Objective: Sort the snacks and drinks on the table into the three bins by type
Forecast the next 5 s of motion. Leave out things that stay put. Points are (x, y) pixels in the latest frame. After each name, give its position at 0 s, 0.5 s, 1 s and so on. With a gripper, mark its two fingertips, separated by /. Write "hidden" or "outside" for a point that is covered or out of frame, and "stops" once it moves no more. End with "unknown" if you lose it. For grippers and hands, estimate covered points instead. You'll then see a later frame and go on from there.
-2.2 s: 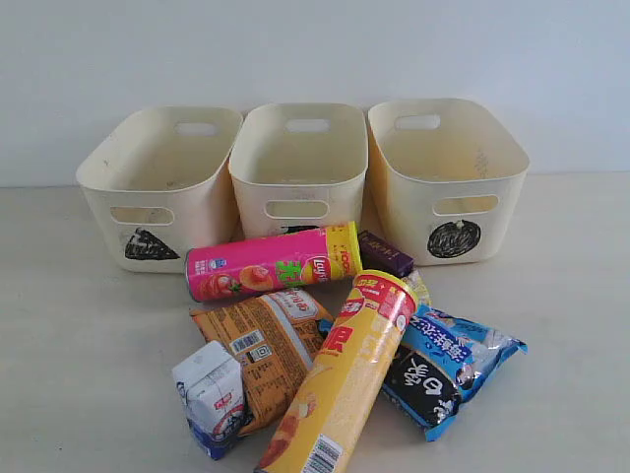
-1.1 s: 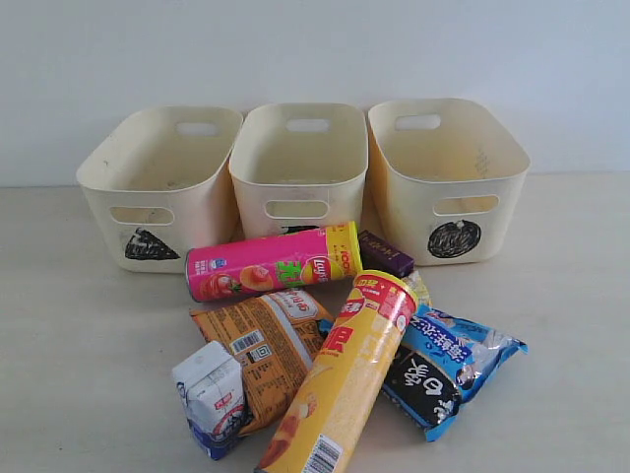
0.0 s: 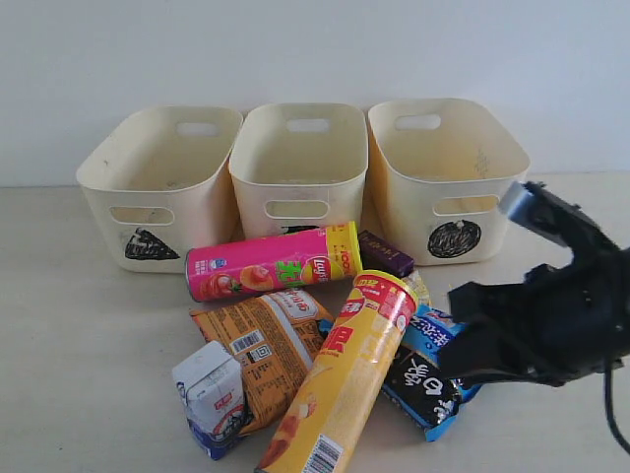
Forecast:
yellow chip can: (338, 382) (343, 384) (361, 381) (336, 325) (243, 188) (167, 87) (154, 127) (144, 162) (160, 181) (171, 181) (165, 180)
robot's right gripper: (450, 363)/(463, 367) (330, 328)/(404, 341) (323, 354)/(382, 372) (315, 261)/(374, 277) outside/(273, 12) (135, 2)/(194, 19) (120, 91)/(173, 95) (121, 88)/(184, 94) (176, 97)/(177, 97) (211, 123)/(211, 123) (394, 232)/(394, 232)

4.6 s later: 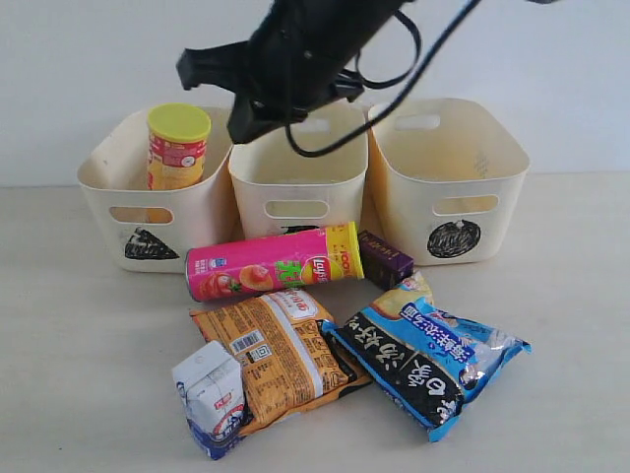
yellow chip can: (172, 180) (163, 180) (154, 180) (147, 180) (142, 180) stops
blue noodle packet: (428, 355) (428, 355) (428, 355) (428, 355) (427, 354) (421, 351) (401, 341) (415, 331) (454, 274) (487, 175) (549, 65)
robot's right gripper: (236, 136)/(236, 136) (423, 274)/(424, 274) (532, 408)/(533, 408) (538, 350)/(538, 350) (494, 359)/(526, 422) (444, 325)/(475, 375) (422, 332)/(439, 355) (449, 332)/(453, 337) (486, 249)/(488, 250) (508, 180)/(509, 180) (590, 38)/(592, 38)

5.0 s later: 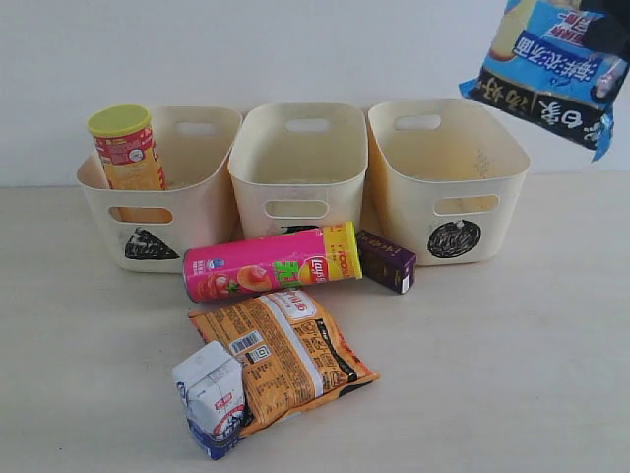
blue noodle packet: (549, 65) (493, 125) (448, 173) stops
white and blue milk carton: (211, 398) (211, 398) (211, 398) (211, 398) (211, 398) (211, 398) (211, 398) (211, 398) (212, 399) (227, 282) (248, 87)
robot's right gripper: (590, 38)/(592, 38) (524, 42)/(525, 43) (450, 72)/(489, 90) (407, 77)/(407, 77) (325, 222)/(325, 222) (277, 326)/(281, 321) (164, 366)/(245, 303) (165, 410)/(245, 351) (170, 412)/(227, 373) (160, 317)/(208, 285) (226, 71)/(272, 61)

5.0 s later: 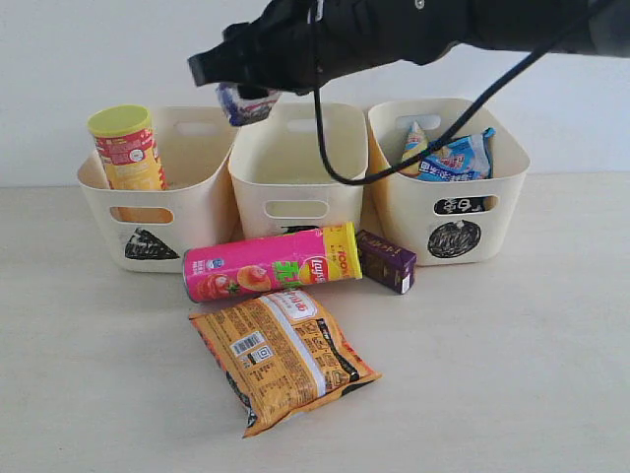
white and blue milk carton: (248, 87) (264, 138) (279, 189) (285, 208) stops
orange snack bag: (282, 357) (282, 357) (282, 357) (282, 357) (282, 357) (282, 357) (282, 357) (282, 357) (282, 357) (295, 363) (287, 372)
robot's right gripper: (226, 71)/(272, 61) (287, 135)/(323, 129) (276, 143)/(326, 136) (329, 92)/(338, 90) (360, 203)/(360, 203) (215, 392)/(246, 356) (229, 415)/(290, 332) (212, 416)/(267, 339) (226, 400)/(272, 326) (256, 383)/(284, 343) (228, 401)/(262, 362)

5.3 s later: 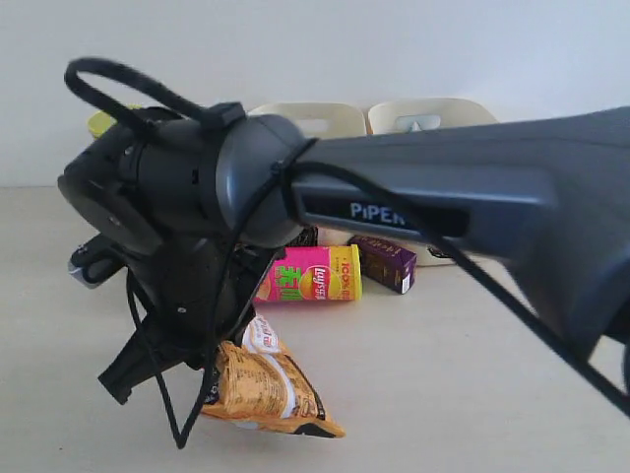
orange snack bag: (264, 380) (287, 264) (447, 70) (435, 105) (431, 140) (430, 160) stops
robot's right gripper: (213, 362)/(226, 350) (213, 226)/(229, 216) outside (439, 86)/(446, 91) (435, 111)/(444, 117) (439, 52)/(462, 71) (502, 54)/(503, 54) outside (565, 272)/(567, 272) (437, 297)/(481, 265) (390, 279)/(428, 253)

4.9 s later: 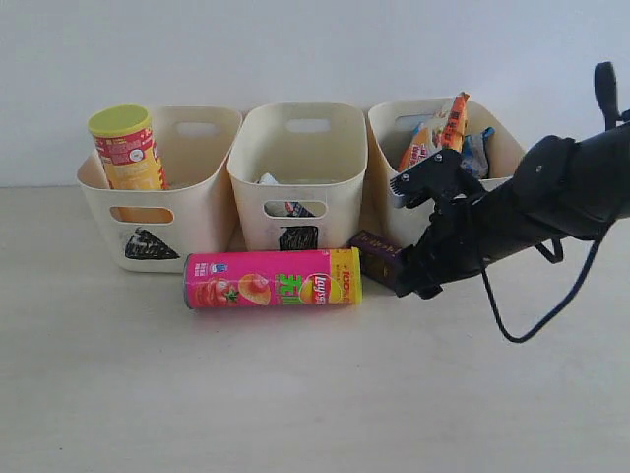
purple drink box: (382, 261) (380, 264) (378, 266) (374, 266) (390, 279) (345, 373) (363, 340) (422, 209) (434, 148) (431, 97) (369, 90)
pink chip can: (273, 279) (272, 280) (271, 280) (266, 297) (255, 348) (250, 371) (255, 335) (259, 296) (261, 285) (262, 277) (262, 279)
robot's right gripper: (396, 282)/(434, 256) (384, 283)/(420, 258) (386, 272)/(403, 261) (377, 276)/(393, 265) (397, 274)/(416, 267) (356, 374)/(374, 362) (358, 378)/(377, 366) (438, 184)/(462, 175) (456, 97)/(480, 94) (436, 104)/(458, 103) (366, 98)/(387, 98)

